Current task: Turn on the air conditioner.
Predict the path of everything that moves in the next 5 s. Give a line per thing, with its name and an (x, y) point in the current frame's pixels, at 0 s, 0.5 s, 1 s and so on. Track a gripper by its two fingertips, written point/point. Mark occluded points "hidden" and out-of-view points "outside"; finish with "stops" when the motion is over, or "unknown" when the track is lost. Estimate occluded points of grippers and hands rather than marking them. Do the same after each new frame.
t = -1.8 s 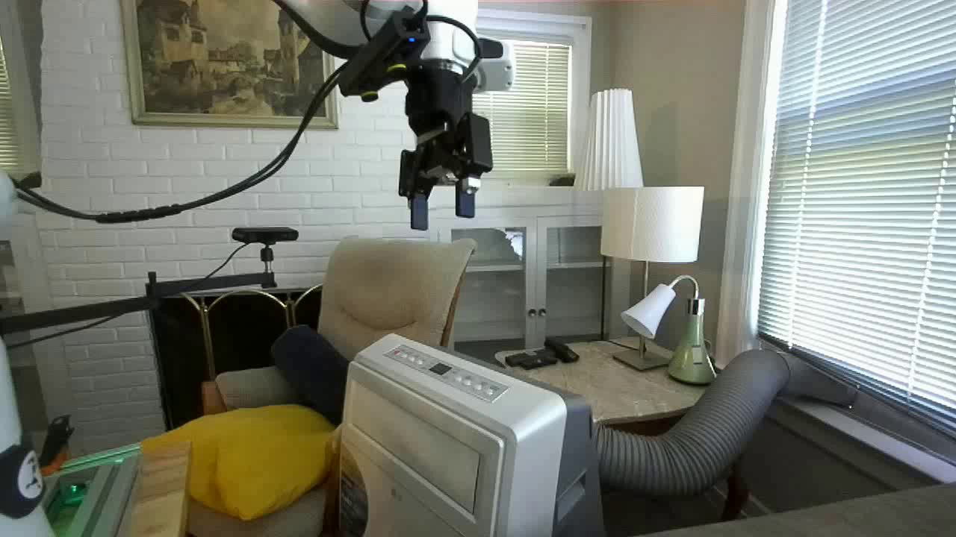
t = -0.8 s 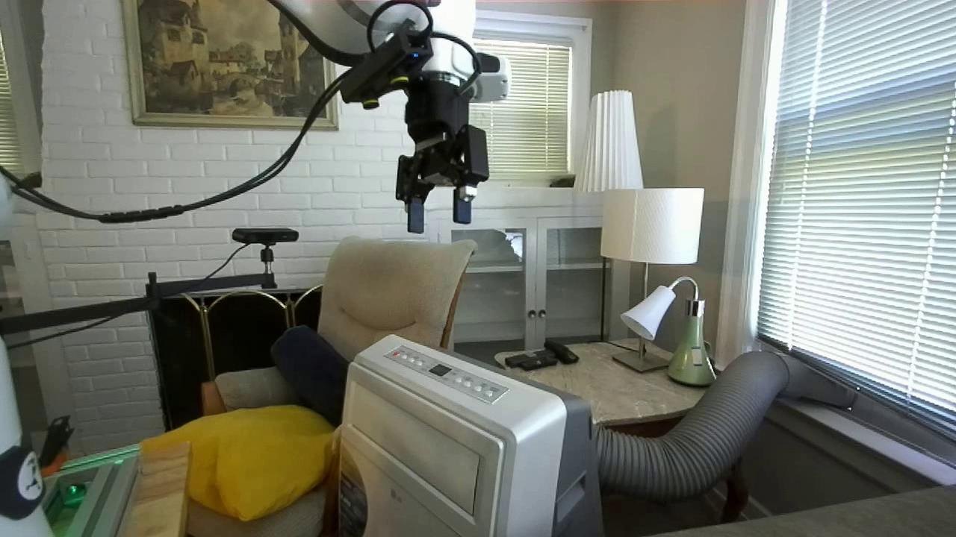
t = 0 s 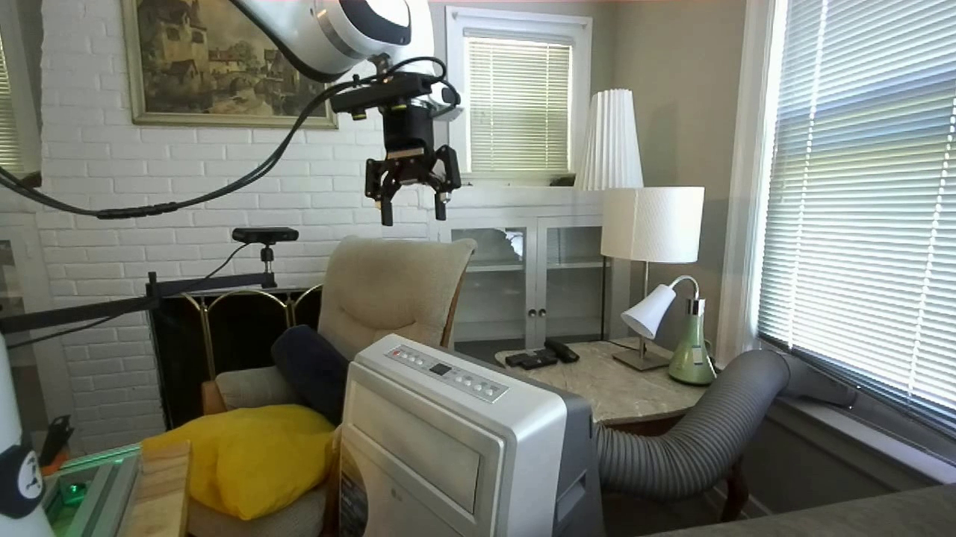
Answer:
gripper: (440, 220)/(392, 226) (440, 220)/(391, 226) (441, 220)/(391, 226) (436, 220)/(388, 226) (402, 221)/(360, 226) (396, 241)/(357, 245) (411, 266)/(373, 266) (412, 273)/(375, 272) (411, 275)/(374, 273) (409, 288)/(373, 286) (397, 307)/(379, 305)

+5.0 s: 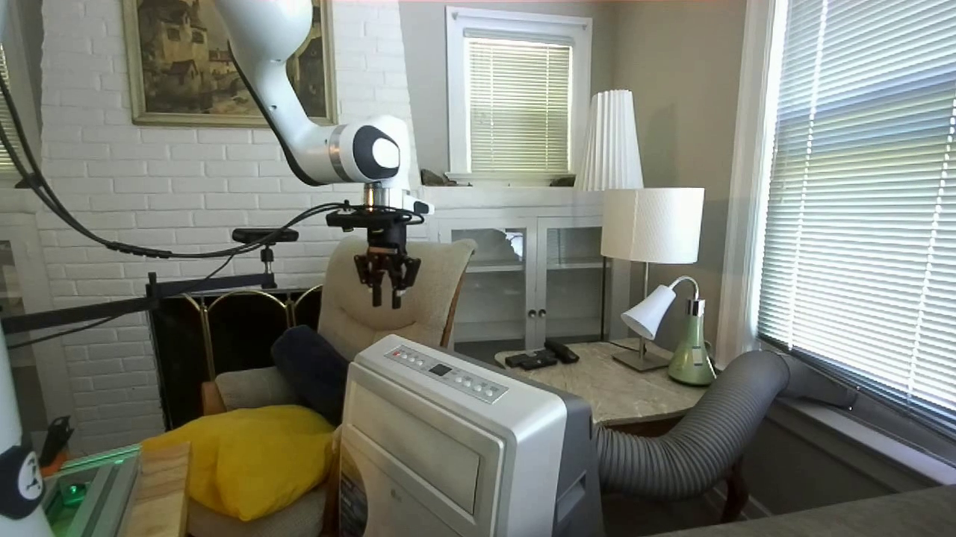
gripper: (397, 307)/(379, 305) (386, 314)/(385, 314) (384, 321)/(384, 321) (385, 327)/(385, 327) (383, 338)/(383, 338) (385, 345)/(385, 345) (389, 345)/(389, 345) (389, 347)/(389, 347) stops

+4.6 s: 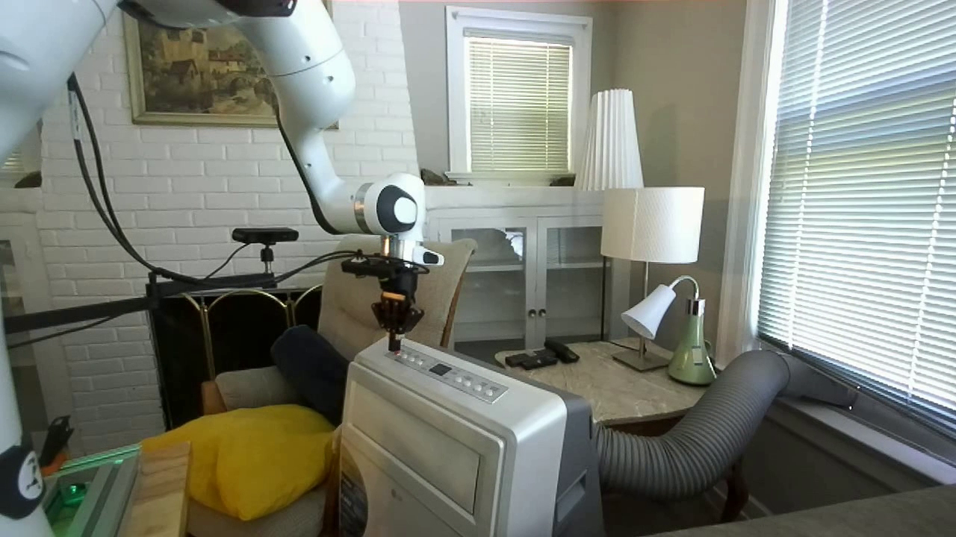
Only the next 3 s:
gripper: (395, 349)/(395, 349) (395, 352)/(394, 352) (394, 352)/(394, 352) (396, 345)/(395, 345) (393, 316)/(377, 314) (379, 285)/(349, 283) (365, 267)/(338, 268)

